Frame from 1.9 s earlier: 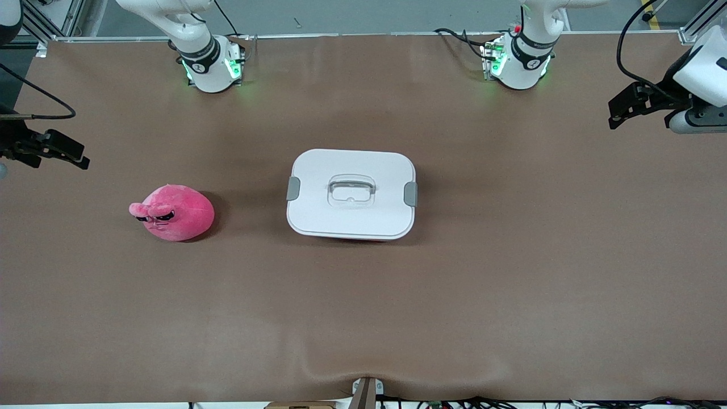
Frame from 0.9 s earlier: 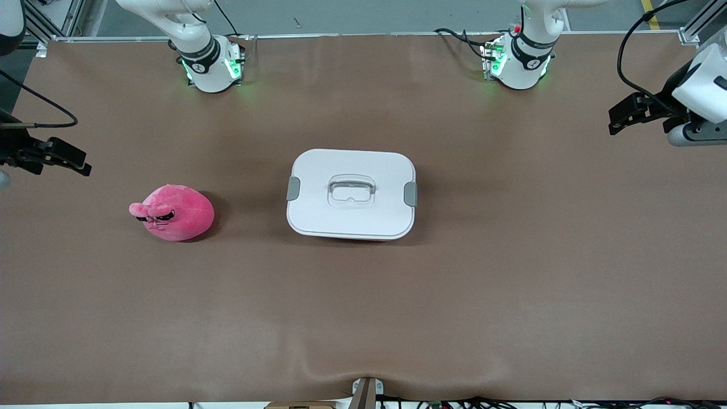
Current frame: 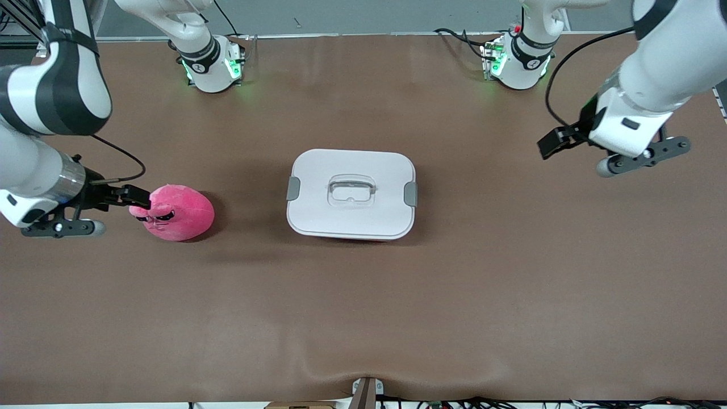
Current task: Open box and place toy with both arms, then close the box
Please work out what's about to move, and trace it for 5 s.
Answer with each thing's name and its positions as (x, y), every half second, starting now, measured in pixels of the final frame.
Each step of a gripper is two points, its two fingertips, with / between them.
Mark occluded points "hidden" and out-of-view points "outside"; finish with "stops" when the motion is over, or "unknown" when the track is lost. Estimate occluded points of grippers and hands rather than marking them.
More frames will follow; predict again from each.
robot's left gripper: (546, 155)/(588, 142) (484, 170)/(520, 151) (437, 173)/(466, 149) (407, 180)/(430, 152) (370, 182)/(384, 155) (355, 185)/(362, 161) (351, 189)/(354, 168) (350, 193)/(352, 173) (350, 192)/(350, 178) (349, 187)/(349, 185) (348, 187)/(348, 185)
robot's right gripper: (108, 207)/(147, 205) (126, 211)/(163, 209) (138, 209)/(172, 206) (143, 210)/(175, 207) (150, 210)/(167, 209) (155, 210)/(157, 210) (147, 207)/(149, 207) (135, 204)/(137, 203) (144, 201)/(146, 200) (151, 200)/(152, 198) (155, 197)/(157, 195)

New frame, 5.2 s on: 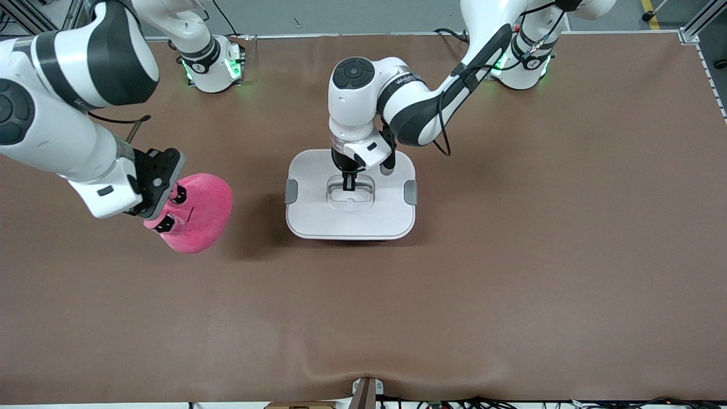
pink plush toy: (194, 212) (210, 208) (239, 206) (281, 190) (299, 181) (302, 180) (306, 179) (336, 187) (367, 197) stops
white box lid with grey clips: (351, 194) (376, 199) (424, 201) (454, 192) (469, 185) (485, 183) (497, 181) (495, 180) (491, 178) (477, 169) (433, 167)
robot's left gripper: (348, 188)/(348, 186) (372, 190)/(373, 188) (426, 201)/(427, 198) (464, 184)/(465, 181) (468, 178)/(470, 176) (491, 180)/(492, 177) (502, 178)/(503, 176) (500, 177)/(502, 175) (500, 176)/(501, 174) (483, 168)/(485, 165) (436, 163)/(437, 160)
robot's right gripper: (166, 194)/(167, 192) (183, 190)/(183, 188) (217, 185)/(217, 182) (267, 165)/(267, 163) (297, 149)/(297, 147) (297, 154)/(296, 152) (299, 154)/(298, 152) (304, 153)/(303, 150) (306, 165)/(298, 143) (276, 185)/(269, 149) (197, 200)/(205, 160)

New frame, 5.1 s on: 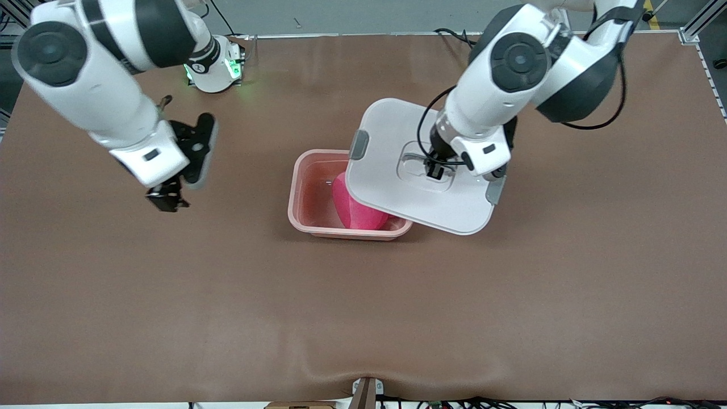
white box lid with grey clips: (426, 167) (398, 182) (376, 191) (368, 191) (360, 192) (354, 193) stops
robot's left gripper: (429, 164)/(430, 161) (397, 177)/(398, 175) (373, 184)/(373, 182) (360, 190)/(360, 187) (353, 184)/(354, 182) stops
robot's right gripper: (186, 203)/(197, 163) (97, 207)/(132, 172) (1, 186)/(55, 165) (20, 161)/(66, 162) (10, 152)/(53, 155) (9, 150)/(56, 152) (12, 152)/(59, 154) (12, 152)/(59, 154) (24, 151)/(69, 152) (29, 149)/(75, 149) (32, 147)/(77, 148)

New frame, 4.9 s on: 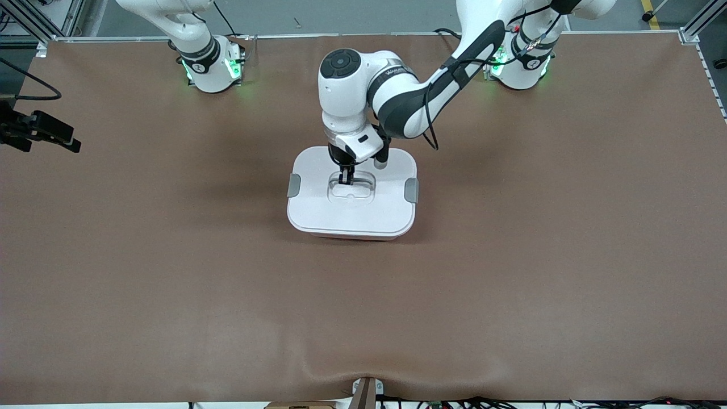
robot's left gripper: (348, 183)/(349, 181) (349, 184)/(349, 182) (350, 191)/(351, 179) (353, 199)/(356, 170) (389, 202)/(399, 169) (457, 196)/(481, 165) (525, 185)/(564, 165) (582, 163)/(628, 154) (601, 150)/(650, 145) (610, 128)/(660, 122) (605, 126)/(655, 125)

